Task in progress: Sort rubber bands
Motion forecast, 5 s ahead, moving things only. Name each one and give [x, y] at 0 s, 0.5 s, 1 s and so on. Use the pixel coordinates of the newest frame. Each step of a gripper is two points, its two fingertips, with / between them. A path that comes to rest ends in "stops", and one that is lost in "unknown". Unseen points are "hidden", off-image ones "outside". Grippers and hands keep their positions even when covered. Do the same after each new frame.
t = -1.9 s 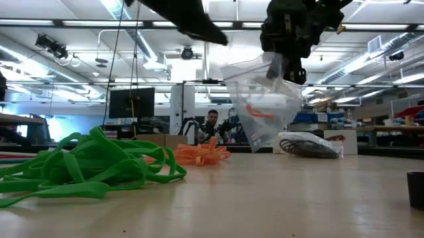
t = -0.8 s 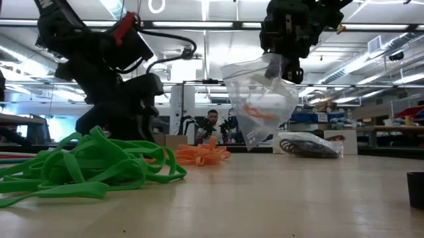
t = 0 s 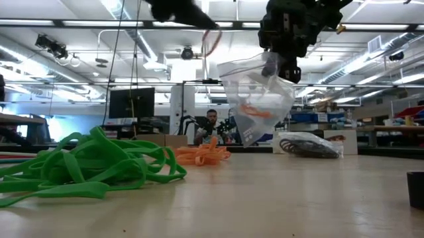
clear zip bag: [256, 97] [254, 96] [256, 97] [259, 99] [263, 103] [264, 103] [264, 103] [263, 103] [262, 103] [259, 101] [256, 97]
orange rubber band: [255, 112] [253, 111] [255, 113] [258, 115] [262, 118] [263, 118] [263, 118] [262, 118] [261, 118] [258, 117] [254, 114]
orange rubber band: [212, 42] [241, 58] [253, 88] [258, 108] [263, 113] [264, 113] [264, 114] [263, 114] [261, 114] [258, 112] [255, 108]
orange rubber band: [174, 154] [174, 154] [174, 154] [174, 154] [174, 154] [174, 154] [174, 154] [177, 112] [182, 59] [224, 38] [238, 48]
robot's left gripper: [215, 27]/[215, 27] [250, 40]/[250, 40] [243, 66]/[243, 69] [227, 50]/[231, 58] [180, 122]/[175, 126] [165, 132]/[164, 140] [167, 145]/[161, 146] [160, 160]/[159, 160] [180, 84]/[180, 84] [231, 31]/[231, 31] [244, 48]/[244, 48]

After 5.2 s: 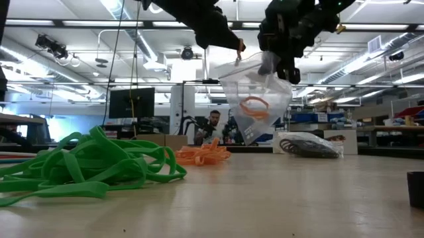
clear zip bag: [255, 96] [246, 79] [254, 89] [262, 96] [272, 99] [278, 101] [277, 102] [274, 102] [272, 102] stops
orange rubber band: [254, 112] [245, 99] [254, 108] [263, 116] [275, 120] [282, 122] [280, 123] [277, 123] [275, 123] stops
orange rubber band: [254, 106] [246, 92] [255, 102] [265, 111] [275, 114] [282, 116] [280, 116] [277, 118] [275, 117] stops
orange rubber band: [239, 52] [236, 54] [249, 88] [262, 116] [273, 118] [279, 120] [278, 121] [275, 121] [273, 121] stops
orange rubber band: [211, 152] [211, 152] [211, 152] [211, 152] [211, 152] [211, 152] [208, 149] [214, 131] [239, 97] [260, 74] [262, 101]
robot's left gripper: [244, 48]/[244, 48] [251, 46]/[251, 46] [238, 58]/[238, 63] [220, 42]/[219, 44] [193, 108]/[187, 109] [197, 138]/[192, 137] [193, 156]/[191, 156] [206, 111]/[206, 111] [249, 23]/[249, 22] [264, 63]/[264, 62] [252, 64]/[254, 52]
robot's right gripper: [260, 73]/[260, 73] [252, 57]/[252, 57] [253, 59]/[253, 59] [264, 73]/[264, 73] [278, 76]/[278, 76] [279, 77]/[279, 77] [278, 78]/[278, 78] [276, 79]/[276, 79] [274, 79]/[274, 79] [272, 77]/[272, 77] [271, 76]/[271, 76]

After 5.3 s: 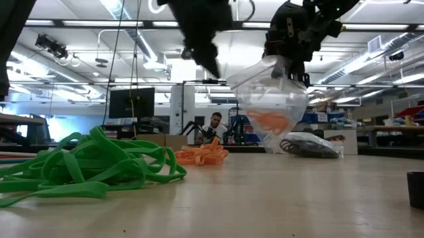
clear zip bag: [270, 101] [271, 101] [271, 102] [269, 102] [267, 102] [263, 98] [252, 88] [247, 82] [263, 95] [264, 92] [263, 91]
orange rubber band: [272, 123] [273, 124] [273, 124] [271, 125] [269, 124] [265, 121] [253, 112] [247, 107] [264, 120] stops
orange rubber band: [272, 120] [274, 120] [273, 121] [271, 122] [269, 122] [265, 118] [253, 109] [247, 104] [264, 117] stops
orange rubber band: [270, 122] [271, 122] [271, 123] [269, 124] [267, 123] [263, 120] [251, 111] [245, 106] [262, 119] stops
orange rubber band: [263, 118] [265, 118] [265, 119] [263, 120] [261, 120] [257, 116] [245, 106] [240, 100] [258, 114] stops
orange rubber band: [187, 149] [187, 149] [187, 150] [187, 142] [206, 88] [239, 40] [245, 59] [252, 81] [265, 115] stops
robot's left gripper: [219, 78]/[217, 71] [173, 132]/[168, 128] [181, 154]/[178, 154] [182, 140]/[182, 140] [214, 68]/[214, 68] [241, 29]/[241, 29] [245, 49]/[245, 49] [239, 55]/[238, 54] [201, 60]/[198, 59] [189, 119]/[188, 119] [191, 152]/[191, 154]
robot's right gripper: [273, 77]/[273, 77] [273, 77]/[273, 77] [273, 77]/[273, 77] [272, 78]/[272, 78] [271, 78]/[271, 78] [263, 72]/[263, 72] [256, 61]/[256, 61] [250, 57]/[250, 57] [265, 69]/[265, 69] stops

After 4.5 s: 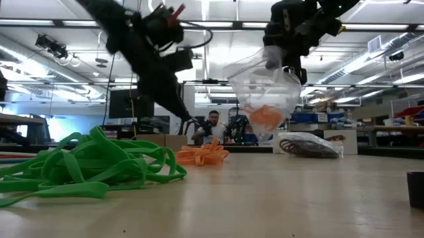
orange rubber band: [195, 153] [195, 153] [195, 143] [206, 103] [230, 61] [243, 72] [246, 90] [247, 100] stops
orange rubber band: [214, 155] [214, 155] [214, 155] [214, 155] [214, 155] [214, 155] [214, 155] [214, 155] [214, 155] [214, 155] [210, 122]
robot's left gripper: [189, 119]/[188, 119] [191, 152]/[191, 154] [192, 157]/[192, 157] [205, 95]/[205, 95] [234, 36]/[234, 36] [248, 68]/[248, 68] [256, 52]/[258, 53] [204, 72]/[202, 71] [200, 126]/[202, 126] [200, 151]/[203, 150] [200, 145]/[200, 145]

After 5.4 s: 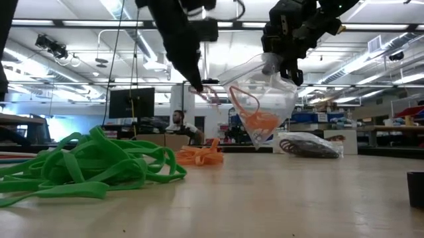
clear zip bag: [260, 98] [260, 98] [250, 89] [248, 88] [252, 92] [254, 92] [265, 93] [264, 77] [276, 88] [270, 94] [266, 86]
orange rubber band: [261, 122] [261, 122] [250, 114] [252, 113] [254, 117] [256, 117] [267, 118] [262, 96] [272, 111] [266, 118] [261, 110]
orange rubber band: [262, 120] [262, 120] [250, 110] [252, 110] [255, 115] [257, 115] [267, 115] [262, 94] [272, 109] [266, 116] [261, 108]
orange rubber band: [260, 122] [260, 122] [248, 112] [250, 112] [253, 116] [255, 116] [265, 116] [260, 95] [270, 110] [264, 117] [259, 109]
orange rubber band: [256, 118] [256, 118] [242, 108] [244, 108] [248, 112] [250, 109] [260, 111] [257, 91] [266, 106] [259, 111] [254, 103]
orange rubber band: [264, 121] [264, 121] [254, 113] [256, 113] [258, 116] [260, 116] [270, 116] [265, 96] [276, 112] [269, 119] [264, 111]
orange rubber band: [244, 102] [246, 102] [231, 88] [232, 91] [237, 96] [240, 94] [251, 97] [248, 77] [258, 90] [249, 96] [245, 87]
orange rubber band: [206, 96] [222, 59] [237, 56] [238, 75] [242, 58] [256, 99] [268, 102] [261, 85] [274, 100] [266, 107] [262, 100]
robot's left gripper: [201, 92]/[201, 92] [225, 52]/[225, 52] [234, 56]/[234, 56] [237, 67]/[237, 69] [232, 41]/[232, 43] [245, 43]/[245, 37] [193, 54]/[190, 51] [175, 81]/[174, 77] [167, 120]/[164, 121] [166, 150]/[159, 151] [167, 147]/[161, 147]
robot's right gripper: [264, 73]/[264, 73] [264, 73]/[264, 73] [255, 62]/[255, 62] [253, 61]/[253, 61] [257, 67]/[257, 67] [256, 63]/[256, 63] [264, 69]/[264, 69] [272, 49]/[272, 49] [282, 65]/[282, 65] [279, 70]/[279, 70] [272, 61]/[272, 61]

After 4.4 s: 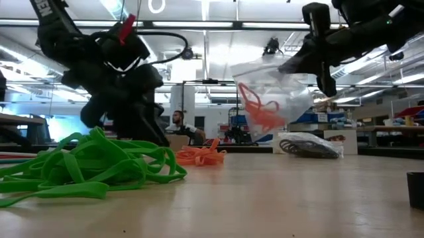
clear zip bag: [271, 96] [267, 88] [263, 80] [260, 82] [258, 97] stops
orange rubber band: [267, 120] [262, 112] [256, 103] [254, 106] [255, 120] stops
orange rubber band: [267, 118] [262, 110] [256, 101] [254, 104] [256, 118] stops
orange rubber band: [265, 118] [260, 110] [254, 102] [252, 104] [254, 118] stops
orange rubber band: [260, 113] [255, 105] [250, 97] [248, 99] [250, 114] stops
orange rubber band: [270, 120] [265, 112] [260, 105] [258, 106] [259, 120] stops
orange rubber band: [250, 98] [246, 89] [242, 81] [240, 84] [240, 102] stops
orange rubber band: [266, 108] [262, 101] [259, 94] [258, 97] [260, 113] stops
orange rubber band: [185, 161] [185, 161] [185, 161] [182, 145] [184, 103] [221, 45] [244, 52] [245, 89] [246, 107] stops
robot's left gripper: [168, 145]/[162, 146] [166, 148]/[160, 148] [167, 160]/[164, 160] [177, 163]/[177, 163] [182, 85]/[182, 85] [220, 30]/[220, 30] [246, 51]/[246, 51] [243, 65]/[243, 66] [209, 75]/[208, 75] [206, 128]/[209, 127] [209, 158]/[214, 159]
robot's right gripper: [279, 70]/[279, 70] [273, 62]/[273, 62] [271, 56]/[271, 56] [269, 56]/[269, 56] [265, 72]/[265, 72] [264, 71]/[264, 71] stops

